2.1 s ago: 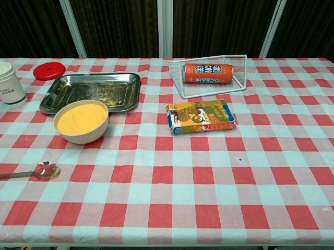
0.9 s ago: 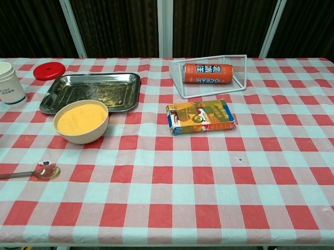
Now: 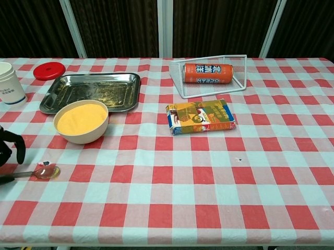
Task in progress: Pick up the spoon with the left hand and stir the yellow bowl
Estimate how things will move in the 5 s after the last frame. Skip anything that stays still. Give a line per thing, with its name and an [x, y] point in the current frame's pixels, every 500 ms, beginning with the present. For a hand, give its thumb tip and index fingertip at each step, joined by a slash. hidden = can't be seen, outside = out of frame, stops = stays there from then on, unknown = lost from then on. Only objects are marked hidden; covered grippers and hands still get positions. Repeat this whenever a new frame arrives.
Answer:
clear plastic spoon: [30, 173] [30, 173] [27, 173] [25, 113] [56, 105] [61, 114] [62, 114] [63, 114] [61, 110] [61, 104] [69, 97]
left robot hand: [14, 178]/[20, 163] [19, 180]/[23, 169] [17, 175]/[19, 169] [16, 115]/[19, 109] [47, 105]/[50, 100] [50, 112]/[54, 108] [47, 111]/[55, 106] [51, 113]/[54, 108] [50, 110]/[52, 104] [49, 101]/[52, 95] [56, 90]/[61, 84]

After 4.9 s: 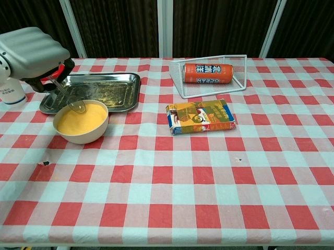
clear plastic spoon: [68, 95] [73, 106] [75, 116] [71, 105] [70, 102] [75, 113] [70, 112] [64, 106] [63, 97] [63, 93] [73, 90]
left robot hand: [55, 86]/[59, 81] [59, 102]/[68, 95] [67, 114]/[72, 108] [58, 99]/[62, 94] [58, 94]/[64, 88] [63, 109]/[70, 102] [59, 107]/[63, 102] [51, 99]/[54, 93] [50, 86]/[57, 80] [52, 84]/[61, 78] [60, 81]/[69, 74]

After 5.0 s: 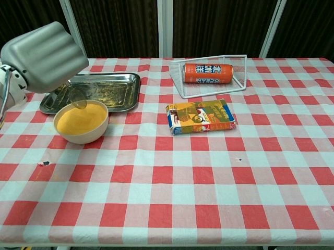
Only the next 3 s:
clear plastic spoon: [73, 90] [70, 91] [81, 83] [83, 67] [95, 78] [99, 82] [99, 82]
left robot hand: [60, 81]/[69, 74] [57, 81]/[66, 75] [68, 74]/[73, 68] [72, 66]/[73, 60] [81, 78]/[83, 70] [74, 80]/[81, 61] outside

